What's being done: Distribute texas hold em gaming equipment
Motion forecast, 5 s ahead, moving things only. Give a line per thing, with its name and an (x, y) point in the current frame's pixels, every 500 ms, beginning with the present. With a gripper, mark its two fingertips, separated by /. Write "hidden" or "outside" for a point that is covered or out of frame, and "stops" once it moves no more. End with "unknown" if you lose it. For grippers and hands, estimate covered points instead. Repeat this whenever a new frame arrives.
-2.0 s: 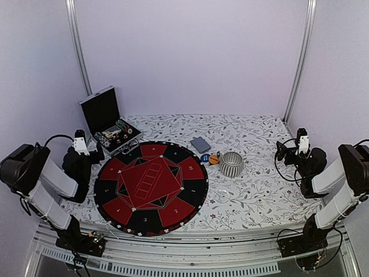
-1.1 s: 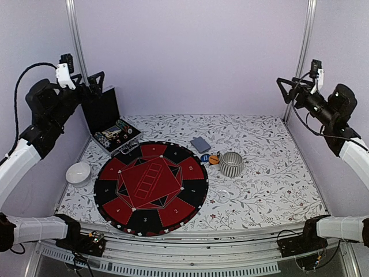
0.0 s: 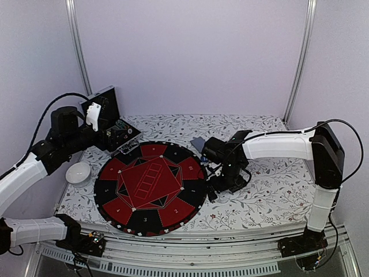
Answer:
clear round dealer button: (222, 196) (222, 196) (222, 196) (199, 180) (188, 172) (184, 169) stops
right gripper: (212, 201)/(234, 192) (216, 203)/(230, 194) (214, 201)/(227, 193) (195, 181)/(204, 178) (184, 175)/(193, 170) (179, 173)/(189, 167) (191, 153)/(198, 149) (196, 153)/(203, 151) (199, 160)/(207, 157) stops

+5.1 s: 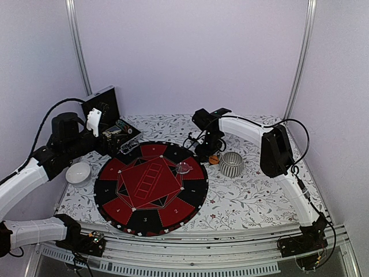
right gripper: (201, 162)/(208, 158) (200, 163)/(206, 160) (200, 163)/(206, 160) (200, 164)/(206, 161) (198, 166)/(204, 164) (196, 168)/(202, 166) (194, 174)/(199, 172) (186, 191)/(191, 191) (174, 208)/(179, 209) (168, 211)/(173, 212) (166, 211)/(173, 212)

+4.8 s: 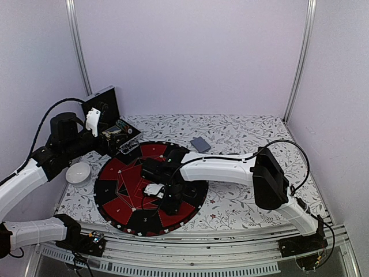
orange big blind button: hidden hidden hidden hidden (215, 161) (217, 161) hidden hidden (218, 159) (197, 145) (145, 146)
left gripper: (121, 134)/(129, 139) (121, 134)/(129, 139) (121, 135)/(129, 139) (121, 135)/(129, 139) (121, 135)/(129, 140) (121, 135)/(129, 140) (121, 135)/(129, 140) (121, 135)/(129, 140) (121, 135)/(129, 140) (124, 133)/(132, 143) (134, 134)/(137, 154)
right gripper: (167, 213)/(172, 214) (164, 208)/(174, 210) (172, 196)/(186, 197) (191, 179)/(207, 174) (205, 167)/(222, 158) (209, 167)/(224, 158) (212, 166)/(222, 158) (214, 165)/(222, 158) (216, 161)/(221, 157) (197, 145)/(200, 145) (148, 144)/(150, 147)

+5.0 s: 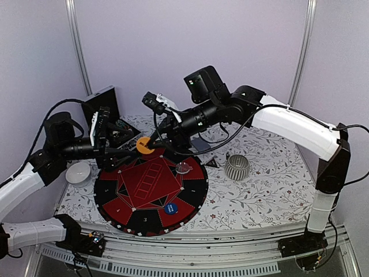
orange big blind button: (145, 145) (142, 150) (139, 139) hidden hidden (108, 194) stops
left gripper: (133, 134)/(137, 154) (140, 142)/(139, 150) (140, 136)/(140, 138) (114, 173)/(117, 175) (106, 185)/(110, 188) (104, 190)/(109, 195) (108, 180)/(114, 186) (118, 159)/(123, 166) (126, 142)/(130, 150) (117, 125)/(120, 131) (109, 115)/(112, 118)
right gripper: (149, 144)/(150, 147) (144, 148)/(145, 152) (155, 140)/(152, 159) (174, 144)/(187, 156) (179, 146)/(197, 156) (180, 148)/(200, 157) (183, 142)/(203, 152) (190, 131)/(207, 142) (195, 125)/(211, 136) (200, 130)/(216, 140) (205, 133)/(221, 143)

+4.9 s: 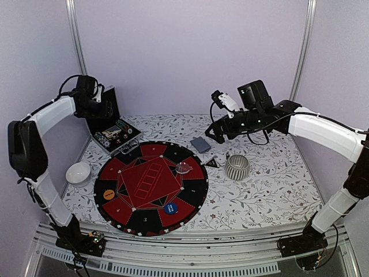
left gripper: (110, 112)/(112, 116) (103, 133)/(109, 132) (102, 139)/(108, 137) (102, 141)/(109, 139) stops

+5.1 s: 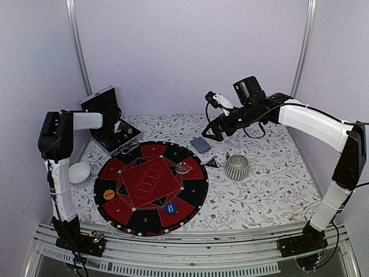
white and blue poker chips: hidden hidden hidden hidden (154, 109) (164, 116) (164, 116) (164, 117) (163, 117) hidden (172, 139)
left gripper: (104, 144)/(108, 141) (104, 144)/(108, 141) (103, 143)/(108, 140) (110, 127)/(114, 126) (154, 105)/(154, 109) (165, 111)/(165, 114) (165, 111)/(165, 114) (164, 112)/(164, 115) (164, 112)/(164, 115) (164, 113)/(163, 118) (161, 114)/(161, 117)
right gripper: (202, 134)/(220, 141) (202, 135)/(220, 142) (203, 135)/(221, 142) (197, 125)/(211, 136) (173, 101)/(165, 136) (162, 99)/(157, 127) (158, 106)/(157, 122) (160, 111)/(158, 123) (160, 112)/(158, 122) (160, 113)/(158, 123) (170, 135)/(170, 143)

